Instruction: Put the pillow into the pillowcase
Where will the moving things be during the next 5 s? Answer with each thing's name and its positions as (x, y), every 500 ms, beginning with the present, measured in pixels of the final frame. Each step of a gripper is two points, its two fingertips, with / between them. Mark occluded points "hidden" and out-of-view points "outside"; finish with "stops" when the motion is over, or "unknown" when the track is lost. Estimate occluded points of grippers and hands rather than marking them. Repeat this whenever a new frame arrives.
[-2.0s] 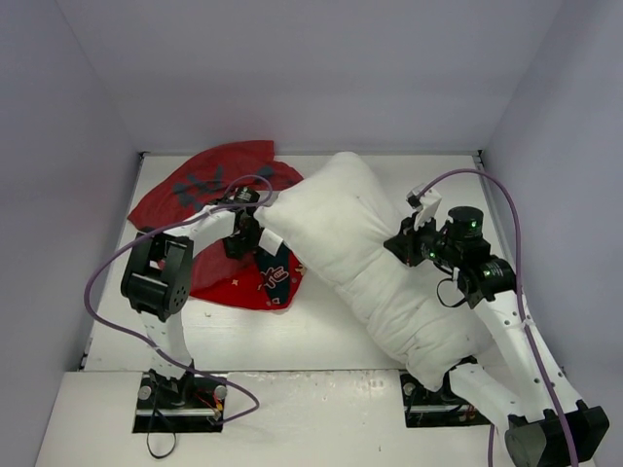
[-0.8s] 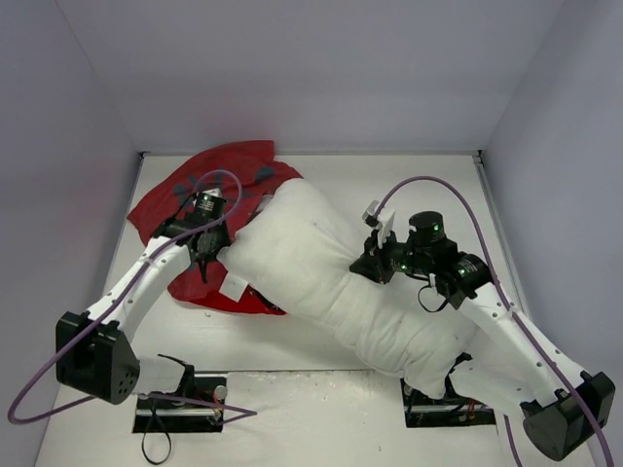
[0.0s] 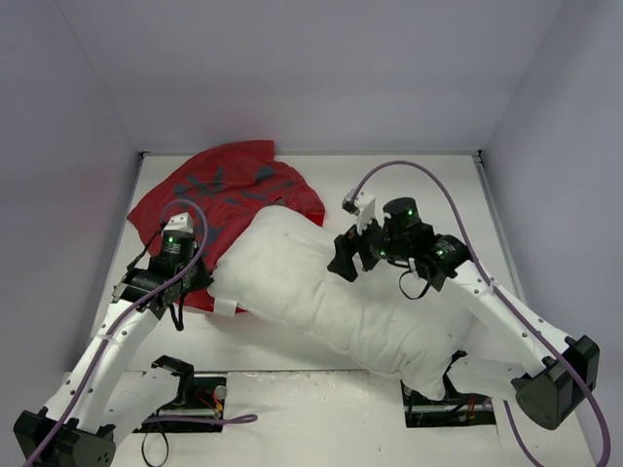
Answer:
left gripper: (207, 283)/(211, 280) (208, 285)/(211, 282) (212, 285)/(215, 281) (224, 280)/(227, 276) (245, 286)/(248, 282) (230, 264)/(240, 259) (206, 231)/(226, 225) (210, 233)/(231, 230) (214, 243)/(234, 240) (218, 235)/(227, 233) (227, 236)/(231, 234)
right gripper: (329, 268)/(351, 281) (253, 270)/(279, 278) (250, 261)/(255, 267) (256, 249)/(261, 255) (247, 260)/(252, 264) (259, 240)/(270, 251) (275, 214)/(293, 234) (284, 215)/(302, 233) (283, 222)/(300, 238) (274, 231)/(293, 244) (268, 233)/(279, 241)

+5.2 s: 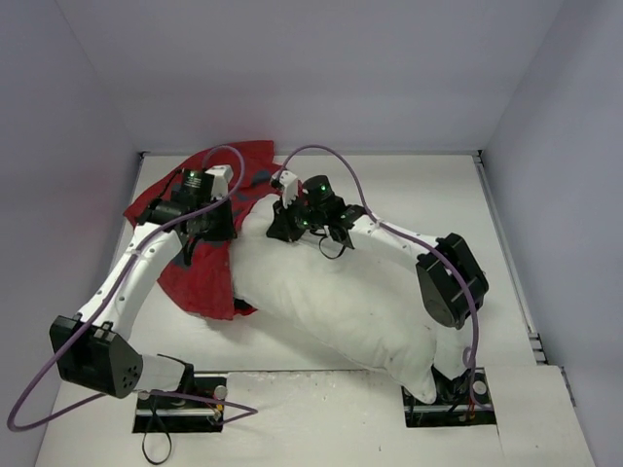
white pillow: (347, 296) (336, 305) (337, 302) (338, 304) (337, 307) (336, 308) (335, 309) (352, 287) (357, 279) stops
red patterned pillowcase: (210, 223) (208, 236) (204, 237) (201, 243) (201, 244) (201, 244) (201, 242) (208, 222) (211, 217) (214, 222) (213, 223)
left gripper: (231, 238)/(235, 236) (233, 223)/(237, 219) (225, 274)/(229, 270) (226, 265)/(239, 254) (224, 227)/(242, 223) (236, 214)/(241, 212) (242, 212)/(246, 208) (265, 225)/(269, 221) (266, 208)/(271, 204) (255, 224)/(270, 222) (247, 248)/(268, 248)
right gripper: (267, 233)/(272, 237) (236, 256)/(241, 258) (253, 240)/(258, 244) (250, 249)/(255, 253) (250, 253)/(255, 257) (251, 258)/(256, 262) (248, 261)/(253, 264) (271, 230)/(282, 240) (271, 221)/(278, 228) (281, 222)/(287, 229) (283, 223)/(289, 230)

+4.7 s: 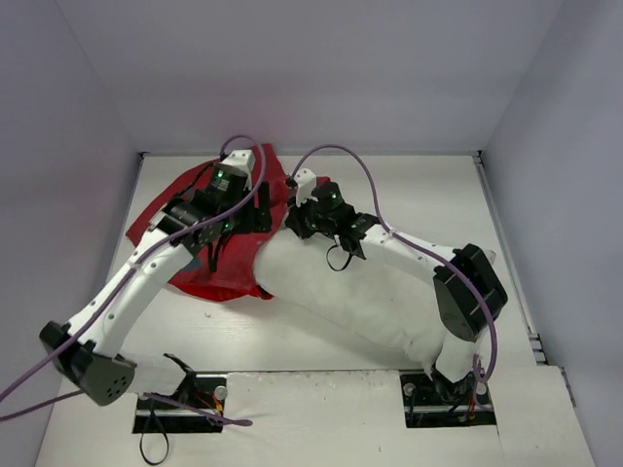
white pillow: (357, 280) (357, 280) (358, 280) (357, 280) (348, 273) (336, 264) (329, 263) stops
red patterned pillowcase: (215, 224) (212, 223) (218, 218) (217, 219) (216, 216) (218, 211) (206, 228) (207, 237) (207, 236) (208, 235) (211, 233)
left gripper: (249, 233)/(270, 232) (248, 258)/(268, 260) (284, 262)/(293, 260) (276, 271)/(281, 268) (281, 260)/(286, 258) (303, 240)/(308, 237) (287, 274)/(293, 271) (267, 241)/(284, 228) (283, 217)/(305, 222) (289, 213)/(299, 215) (307, 208)/(316, 209)
right gripper: (285, 223)/(291, 230) (281, 223)/(287, 230) (285, 219)/(294, 228) (282, 207)/(291, 225) (287, 213)/(295, 229) (298, 229)/(304, 236) (285, 238)/(291, 244) (314, 205)/(326, 222) (319, 221)/(332, 233) (321, 223)/(331, 232) (325, 222)/(329, 226)

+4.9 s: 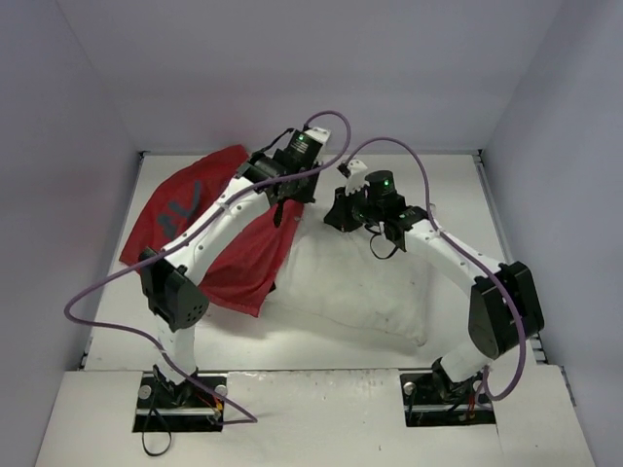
white pillow: (326, 263) (322, 268) (322, 270) (324, 269) (331, 269) (331, 269) (331, 269) (330, 271) (319, 271) (296, 267) (274, 262)
red patterned pillowcase: (210, 232) (215, 238) (216, 238) (219, 234) (235, 212) (234, 212) (233, 210) (231, 209) (220, 222) (200, 252) (180, 282)
left gripper: (307, 202)/(312, 202) (310, 226)/(329, 228) (275, 266)/(288, 251) (269, 286)/(284, 289) (258, 261)/(277, 264) (246, 282)/(265, 284) (249, 286)/(261, 287) (251, 281)/(256, 280) (257, 281)/(262, 278) (266, 284)/(270, 280) (274, 287)/(279, 283)
right gripper: (324, 220)/(328, 224) (329, 228)/(333, 231) (326, 235)/(343, 251) (323, 257)/(341, 272) (328, 256)/(344, 275) (321, 262)/(337, 281) (317, 262)/(335, 281) (299, 274)/(322, 296) (274, 282)/(300, 305) (270, 267)/(287, 284) (266, 252)/(274, 264)

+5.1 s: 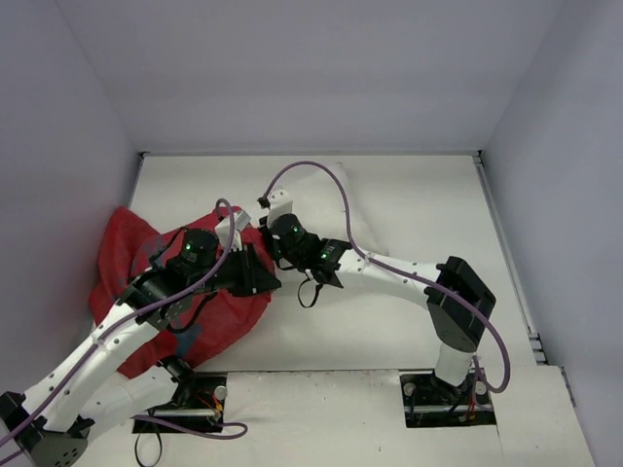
white pillow: (269, 261) (269, 262) (269, 263) (267, 270) (266, 277) (266, 278) (268, 276) (285, 268) (297, 264) (304, 263) (304, 263)
red patterned pillowcase: (175, 289) (179, 289) (185, 289) (178, 288) (171, 286) (169, 286) (170, 286) (184, 281) (198, 270) (207, 261) (207, 260)
left gripper: (276, 288)/(281, 283) (254, 272)/(275, 265) (241, 245)/(261, 241) (244, 242)/(263, 241) (247, 240)/(266, 242) (249, 232)/(262, 234) (253, 223)/(259, 224) (282, 213)/(288, 212) (300, 213)/(314, 213) (300, 227)/(320, 228) (274, 259)/(290, 262)
right gripper: (265, 248)/(272, 259) (286, 236)/(294, 249) (312, 221)/(322, 237) (310, 231)/(322, 248) (306, 241)/(321, 260) (298, 243)/(313, 261) (290, 240)/(304, 254) (295, 223)/(302, 229) (313, 216)/(320, 227) (329, 221)/(341, 238) (334, 237)/(346, 253)

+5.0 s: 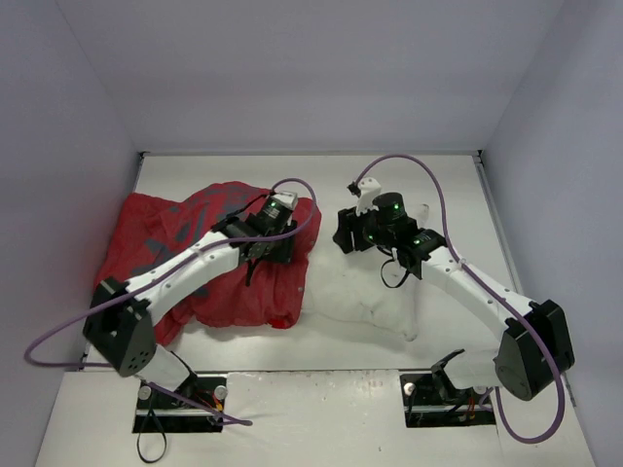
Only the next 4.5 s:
white pillow: (304, 263) (301, 257) (298, 257) (290, 255) (289, 254) (284, 252) (280, 251) (280, 251) (278, 254) (274, 258)
red patterned pillowcase: (207, 260) (221, 234) (219, 235) (212, 231) (212, 229) (209, 227) (207, 225) (208, 225) (206, 232) (201, 246)
left gripper: (274, 260)/(289, 263) (323, 220)/(329, 217) (295, 243)/(311, 249) (302, 241)/(318, 248) (302, 230)/(308, 232) (298, 237)/(309, 236) (276, 259)/(292, 259) (258, 279)/(271, 281) (273, 284)/(283, 284) (297, 280)/(314, 281)
right gripper: (334, 237)/(347, 253) (344, 240)/(348, 245) (338, 240)/(342, 244) (329, 241)/(333, 246) (325, 242)/(328, 247) (317, 239)/(326, 249) (315, 239)/(328, 255) (319, 246)/(330, 258) (321, 248)/(326, 255) (321, 242)/(328, 253)

